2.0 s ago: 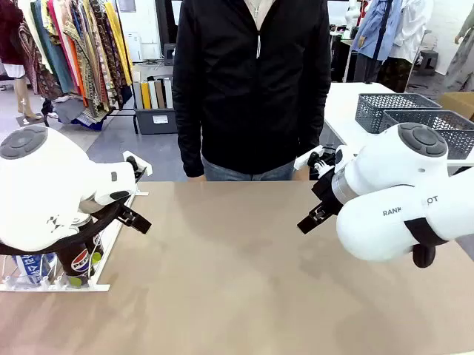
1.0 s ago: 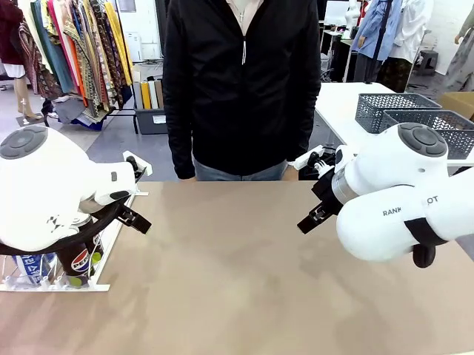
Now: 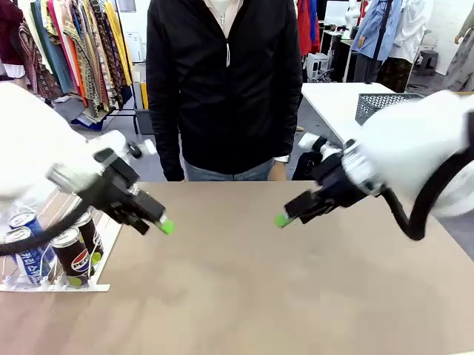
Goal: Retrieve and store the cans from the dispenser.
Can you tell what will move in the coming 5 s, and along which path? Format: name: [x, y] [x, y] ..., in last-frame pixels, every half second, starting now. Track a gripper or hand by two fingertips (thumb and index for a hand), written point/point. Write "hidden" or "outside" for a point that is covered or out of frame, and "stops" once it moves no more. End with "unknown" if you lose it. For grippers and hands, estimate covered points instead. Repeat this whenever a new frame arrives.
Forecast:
grey plastic basket: hidden hidden [430, 134] [430, 134] [432, 145] [422, 167] [404, 192] [387, 218] [380, 228] stops
hand on the left: outside outside outside [413, 126]/[422, 141] [399, 132]/[410, 146] [368, 141]/[377, 154] [332, 151]/[335, 161] [295, 161]/[294, 168] [236, 183]/[230, 189] [230, 179]/[224, 184] [236, 187]/[230, 193]
hand on the right: [269, 181]/[273, 188] [285, 178]/[290, 183] [316, 162]/[320, 166] [369, 125]/[368, 130] [392, 115]/[389, 122] [377, 128]/[376, 136] [349, 143]/[352, 152] [321, 159]/[329, 168] [304, 177]/[310, 183] [318, 176]/[323, 182] [318, 177]/[322, 183]
robot's left gripper: [171, 233]/[149, 232] [68, 154]/[64, 176] outside outside outside outside [16, 235]/outside [20, 235]/outside [26, 243]/outside [38, 243]/[0, 250] [39, 243]/[2, 250]
robot's right gripper: [303, 223]/[280, 226] [370, 165]/[379, 140] outside outside outside stops

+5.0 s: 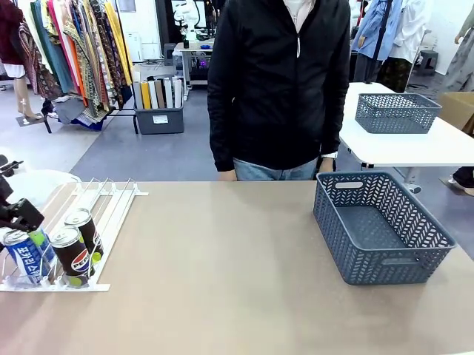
blue Pocari Sweat can: [27, 256] [26, 256] [18, 252] [7, 247] [2, 229] [0, 217] [97, 196] [175, 211] [224, 252] stops
blue Pocari Sweat can: [33, 237] [33, 237] [29, 243] [24, 251] [21, 256] stops
hand on the left: [236, 187]/[230, 193] [218, 185]/[212, 191] [204, 189]/[198, 195] [190, 195]/[185, 200] [212, 193]/[207, 199] [230, 190]/[225, 196] [231, 187]/[226, 193] outside outside outside outside
hand on the right: [318, 177]/[322, 183] [301, 179]/[306, 185] [290, 180]/[295, 187] [281, 182]/[285, 189] [298, 181]/[303, 188] [315, 182]/[321, 188] [314, 182]/[319, 189] [305, 182]/[310, 189] [293, 181]/[298, 188] [294, 181]/[300, 188] [298, 181]/[303, 188]
robot's left gripper: [39, 243]/[2, 250] [34, 243]/[10, 247] [33, 243]/[9, 247] outside outside outside [80, 164]/[56, 165] [219, 212]/[197, 208] [236, 246]/[216, 237] [235, 250]/[215, 240] [241, 234]/[211, 220]

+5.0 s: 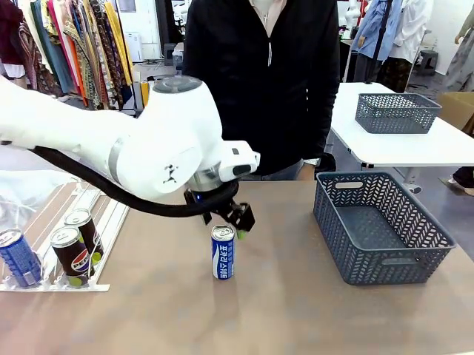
blue Pocari Sweat can: [223, 252] [223, 252] [253, 227] [291, 195] [329, 163] [343, 177] [357, 192] [368, 203] stops
hand on the left: outside [241, 163]/[241, 171] [266, 159]/[270, 169] [296, 153]/[306, 168] [326, 148]/[341, 166] [299, 154]/[308, 168] [272, 160]/[275, 170] [249, 166]/[247, 173] [243, 174]/[240, 181] [238, 183]/[233, 189] [226, 188]/[221, 194]
hand on the right: [298, 181]/[303, 188] [300, 182]/[305, 188] outside outside outside outside outside [330, 182]/[335, 189] [329, 182]/[333, 189] [328, 183]/[332, 189] [319, 185]/[323, 191]
robot's left gripper: [241, 234]/[211, 220] [198, 169]/[164, 166] [50, 136]/[30, 156] outside outside outside outside outside outside [13, 229]/outside [33, 234]/outside

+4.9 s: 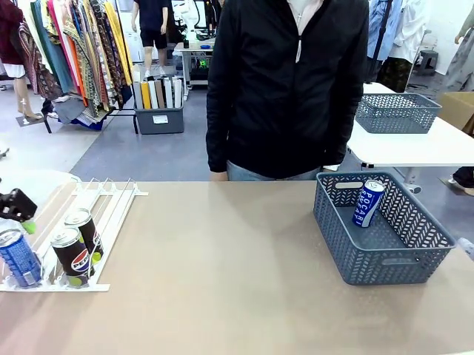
blue Pocari Sweat can: [20, 258] [20, 258] [20, 258] [20, 258] [17, 252] [4, 224] [3, 209] [20, 202] [107, 198] [195, 240] [216, 259]
hand on the left: [227, 188]/[222, 194] [223, 187]/[218, 193] [226, 184]/[221, 190] [234, 179]/[229, 185] [234, 178]/[229, 183] [232, 178]/[226, 184] [229, 183]/[224, 189] [219, 191]/[214, 197] [215, 195]/[210, 201] outside outside
hand on the right: [320, 185]/[324, 192] [313, 183]/[318, 190] [317, 182]/[322, 189] [327, 182]/[331, 188] [326, 181]/[331, 188] [328, 183]/[333, 189] [324, 183]/[328, 190] [313, 184]/[318, 190] [305, 183]/[310, 190] stops
robot's left gripper: [30, 230]/outside [36, 247]/outside [35, 250]/outside [28, 254]/[1, 257] [26, 250]/outside outside outside outside [105, 183]/[82, 191] [209, 237]/[188, 233] [223, 263]/[205, 253]

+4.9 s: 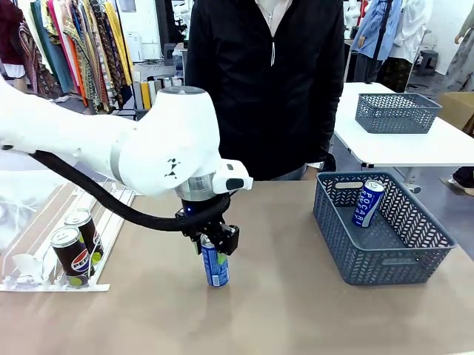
blue Pocari Sweat can: [215, 260] [218, 259] [219, 259] [219, 259] [219, 259] [263, 222] [304, 199] [323, 200] [341, 202] stops
hand on the left: outside outside outside [247, 166]/[244, 175] [240, 209]/[232, 221] [270, 197]/[262, 212] [287, 167]/[281, 180] [276, 164]/[270, 173] [264, 160]/[258, 165] [238, 176]/[233, 180] [267, 172]/[261, 177]
hand on the right: [303, 183]/[308, 189] [304, 183]/[309, 189] [304, 183]/[310, 190] [302, 183]/[307, 190] [299, 182]/[304, 188] [298, 180]/[303, 187] [304, 180]/[309, 187] [313, 181]/[318, 188] [323, 182]/[327, 189] [325, 182]/[330, 189] [325, 173]/[333, 180]
robot's left gripper: [222, 261]/[203, 251] [225, 261]/[207, 250] [231, 255]/[202, 240] [207, 206]/[171, 199] [70, 140]/[49, 166] outside outside outside outside [61, 203]/[23, 217] [79, 216]/[39, 222]

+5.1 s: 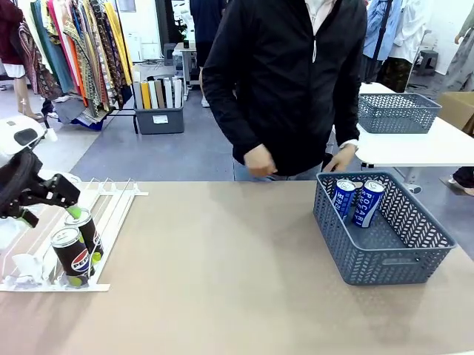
blue Pocari Sweat can: [368, 203] [368, 203] [362, 191] [357, 157] [381, 137] [404, 127] [407, 126] stops
blue Pocari Sweat can: [341, 202] [341, 202] [340, 193] [345, 162] [380, 143] [410, 132] [415, 132] stops
black Pepsi can: [73, 257] [73, 257] [73, 257] [72, 257] [71, 257] [71, 256] [65, 238] [49, 191] [48, 181] [51, 182] [144, 203]
black Pepsi can: [84, 236] [84, 236] [84, 236] [84, 236] [84, 236] [84, 236] [86, 234] [73, 254] stops
grey plastic basket: [380, 228] [380, 228] [377, 213] [374, 174] [402, 148] [426, 136] stops
hand on the left: [276, 170]/[270, 175] [326, 182]/[318, 206] [322, 173]/[326, 199] [335, 153]/[345, 168] [383, 139]/[393, 148] [419, 132]/[430, 138] [311, 167]/[309, 174] [205, 187]/[200, 193] outside outside outside
hand on the right: [324, 171]/[334, 177] [383, 182]/[395, 179] [363, 167]/[374, 166] [344, 139]/[351, 137] [362, 121]/[365, 125] [384, 112]/[383, 118] [326, 150]/[329, 157] [297, 175]/[303, 180] [293, 180]/[298, 185] [291, 182]/[296, 187] [297, 172]/[302, 179]
robot's left gripper: [77, 216]/[38, 222] [82, 228]/[43, 229] [83, 244]/[44, 244] [90, 246]/[51, 247] [88, 247]/[52, 247] [83, 247]/[58, 248] [82, 238]/[56, 237] [62, 180]/[30, 180] [53, 167]/[22, 172] [61, 170]/[31, 174] [187, 194]/[161, 194]

